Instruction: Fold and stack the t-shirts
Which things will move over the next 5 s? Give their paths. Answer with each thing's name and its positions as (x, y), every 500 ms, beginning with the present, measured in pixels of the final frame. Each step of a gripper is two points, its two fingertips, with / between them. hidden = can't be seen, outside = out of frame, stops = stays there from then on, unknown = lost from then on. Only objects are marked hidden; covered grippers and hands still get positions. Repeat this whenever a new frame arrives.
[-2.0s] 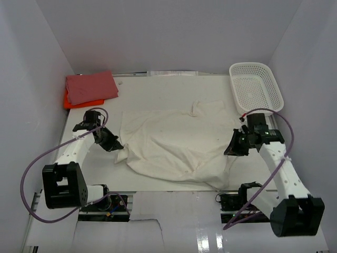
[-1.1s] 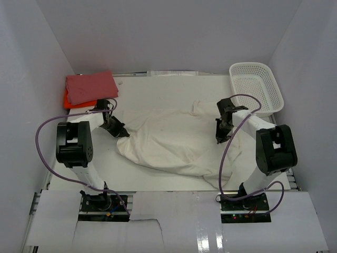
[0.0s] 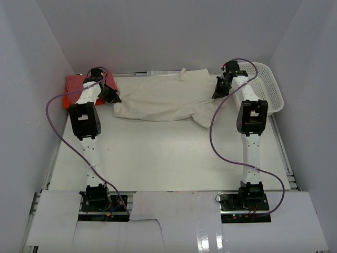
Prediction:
white t-shirt: (173, 98) (173, 96) (172, 96) (170, 101) (170, 107) (172, 111) (173, 114) (174, 118) stops
robot's left gripper: (121, 102)/(121, 102) (120, 88)/(120, 88) (116, 92)/(116, 92) (108, 114)/(108, 114) (115, 134)/(115, 134) (101, 136)/(101, 136) stops
robot's right gripper: (213, 98)/(213, 98) (212, 81)/(212, 81) (214, 83)/(214, 83) (206, 112)/(206, 112) (201, 153)/(201, 153) (204, 164)/(204, 164) (200, 185)/(200, 185) (193, 186)/(196, 185) (195, 186)/(202, 185) (198, 190)/(206, 188) (196, 190)/(201, 189)

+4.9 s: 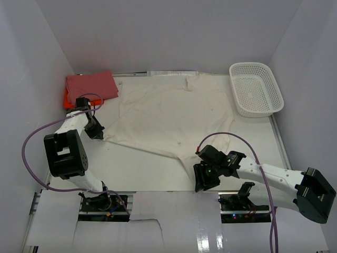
white t-shirt: (174, 120) (174, 120) (174, 120) (174, 119) (174, 120) (174, 118) (173, 115) (173, 113) (173, 117) stops
robot's right gripper: (196, 190)/(203, 189) (198, 188)/(198, 188) (202, 173)/(202, 173) (197, 165)/(197, 165) (200, 182)/(200, 182) (195, 162)/(195, 162) (195, 161)/(195, 161) (197, 140)/(197, 140) (186, 162)/(186, 162) (190, 145)/(190, 145) (194, 154)/(194, 154)

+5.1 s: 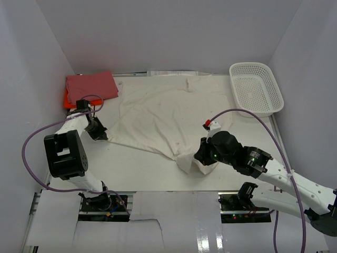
white t-shirt: (174, 119) (174, 119) (174, 119) (174, 118) (173, 116) (174, 113) (174, 111) (174, 109) (175, 109) (175, 108) (174, 95)
robot's left gripper: (107, 138)/(107, 138) (106, 136)/(106, 136) (111, 131)/(111, 131) (104, 129)/(104, 129) (101, 129)/(101, 129) (99, 119)/(99, 119) (101, 118)/(101, 118) (102, 110)/(102, 110) (110, 109)/(110, 109) (109, 108)/(109, 108) (96, 77)/(96, 77)
robot's right gripper: (195, 156)/(195, 156) (200, 162)/(200, 162) (207, 154)/(207, 154) (212, 144)/(212, 144) (216, 144)/(216, 144) (215, 135)/(215, 135) (214, 122)/(214, 122) (217, 114)/(217, 114) (220, 112)/(220, 112) (222, 108)/(222, 108) (227, 79)/(227, 79)

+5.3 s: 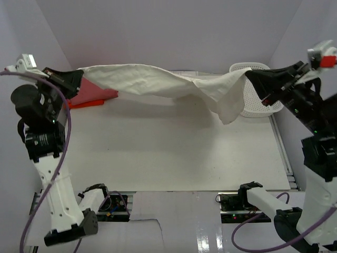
white t-shirt: (174, 87) (177, 133) (158, 134) (169, 117) (173, 138) (153, 145) (151, 139) (153, 136) (153, 130) (153, 125) (153, 125)
robot's left gripper: (80, 70)/(80, 70) (61, 81)/(61, 81) (63, 76)/(63, 76) (56, 77)/(56, 77) (29, 89)/(29, 89) (47, 78)/(47, 78) (87, 94)/(87, 94) (108, 93)/(108, 93) (98, 83)/(98, 83) stops
robot's right gripper: (247, 69)/(247, 69) (288, 79)/(288, 79) (249, 58)/(249, 58) (262, 64)/(262, 64) (302, 104)/(302, 104) (256, 56)/(256, 56) (222, 91)/(222, 91) (219, 88)/(219, 88) (209, 71)/(209, 71) (204, 73)/(204, 73) (198, 90)/(198, 90)

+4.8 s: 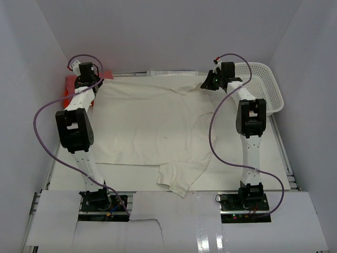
white t-shirt: (153, 125) (153, 125) (158, 125) (167, 126) (170, 125) (170, 124) stops
robot's left gripper: (98, 82)/(98, 82) (100, 82)/(100, 82) (111, 87)/(111, 87) (119, 87)/(119, 87) (126, 84)/(126, 84) (121, 81)/(121, 81) (117, 84)/(117, 84) (117, 82)/(117, 82) stops
robot's right gripper: (201, 87)/(201, 87) (198, 93)/(198, 93) (204, 97)/(204, 97) (218, 98)/(218, 98) (220, 96)/(220, 96) (219, 89)/(219, 89) (217, 89)/(217, 89) (217, 89)/(217, 89) (218, 87)/(218, 87) (219, 87)/(219, 87) (219, 93)/(219, 93)

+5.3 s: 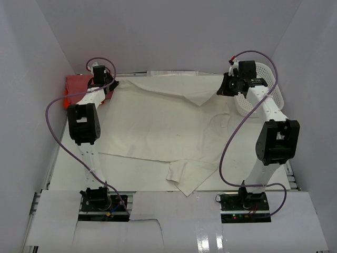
white t-shirt: (167, 124) (166, 124) (166, 125) (166, 126) (166, 127) (165, 129) (165, 130) (165, 131) stops
robot's left gripper: (117, 83)/(117, 83) (114, 82)/(114, 82) (114, 84)/(114, 84) (113, 86)/(113, 86) (112, 92)/(112, 92) (112, 92)/(112, 92) (113, 94)/(113, 94) (113, 98)/(113, 98) (113, 99)/(113, 99) (113, 103)/(113, 103) (111, 105)/(111, 105)
robot's right gripper: (218, 93)/(218, 93) (218, 94)/(218, 94) (218, 94)/(218, 94) (216, 100)/(216, 100) (215, 101)/(215, 101) (214, 105)/(214, 105) (213, 108)/(213, 108) (212, 112)/(212, 112) (211, 118)/(211, 118) (210, 122)/(214, 122) (211, 121)/(217, 120)

